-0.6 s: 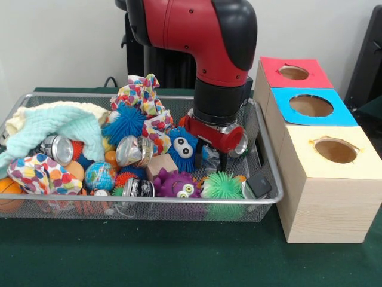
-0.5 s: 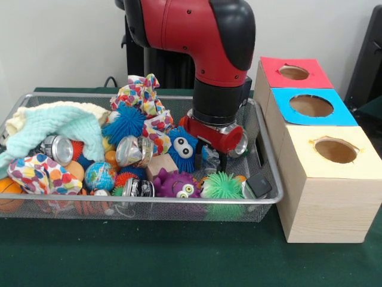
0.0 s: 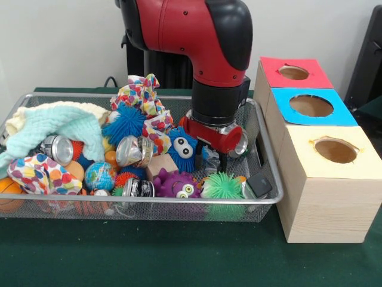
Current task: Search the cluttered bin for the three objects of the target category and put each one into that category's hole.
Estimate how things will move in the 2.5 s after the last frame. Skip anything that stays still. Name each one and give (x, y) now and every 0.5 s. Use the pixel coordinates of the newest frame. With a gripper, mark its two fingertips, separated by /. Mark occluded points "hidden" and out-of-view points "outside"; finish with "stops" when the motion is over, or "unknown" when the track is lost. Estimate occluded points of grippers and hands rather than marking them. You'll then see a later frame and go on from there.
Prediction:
crushed clear plastic bottle: (211, 159) (212, 160) (214, 160) (216, 159) (219, 157) (218, 156)
gripper: (213, 179)/(197, 170) (214, 178)/(197, 170) (219, 178)/(202, 171) (222, 175)/(204, 169) (230, 168)/(212, 162) (237, 157)/(219, 152)

